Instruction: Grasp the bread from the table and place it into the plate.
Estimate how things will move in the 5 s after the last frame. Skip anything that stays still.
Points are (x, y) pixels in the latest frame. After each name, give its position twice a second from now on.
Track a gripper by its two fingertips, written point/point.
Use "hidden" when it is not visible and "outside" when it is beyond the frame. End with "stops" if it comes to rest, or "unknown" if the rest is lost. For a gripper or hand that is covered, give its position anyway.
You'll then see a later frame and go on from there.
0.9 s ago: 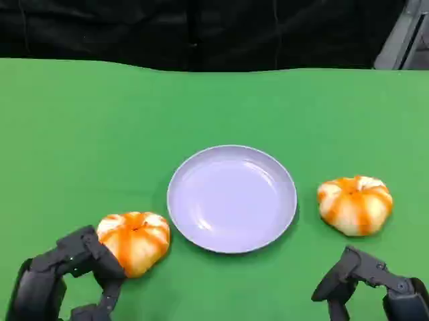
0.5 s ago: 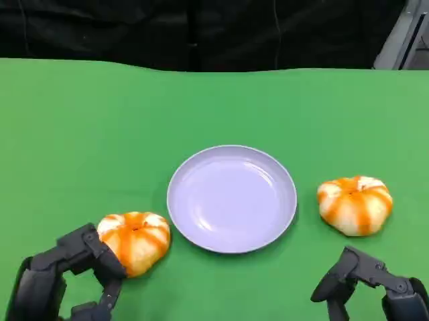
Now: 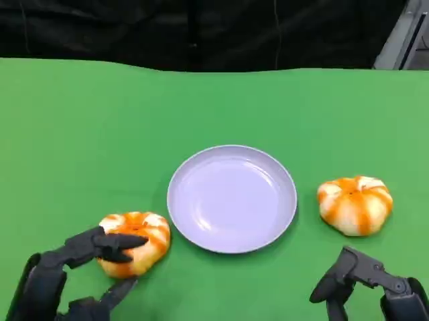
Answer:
orange striped bread: (133, 243) (133, 243) (133, 243) (132, 242) (130, 234) (144, 214) (192, 184) (219, 196) (217, 214) stops
left gripper: (135, 278)/(148, 240) (139, 293)/(137, 198) (143, 289)/(153, 210) (144, 277)/(160, 217) (136, 258)/(154, 217) (143, 238)/(168, 206) (189, 205)/(218, 178) (221, 215)/(247, 162) (228, 237)/(245, 158) (205, 220)/(218, 164) (180, 199)/(194, 171)
right gripper: (332, 295)/(310, 301) (328, 299)/(306, 304) (326, 301)/(304, 306) (324, 302)/(302, 307) (322, 304)/(299, 309) (317, 308)/(295, 312) (314, 306)/(292, 310) (309, 302)/(288, 306) (311, 293)/(290, 297) (317, 277)/(297, 281) (320, 267)/(301, 270)

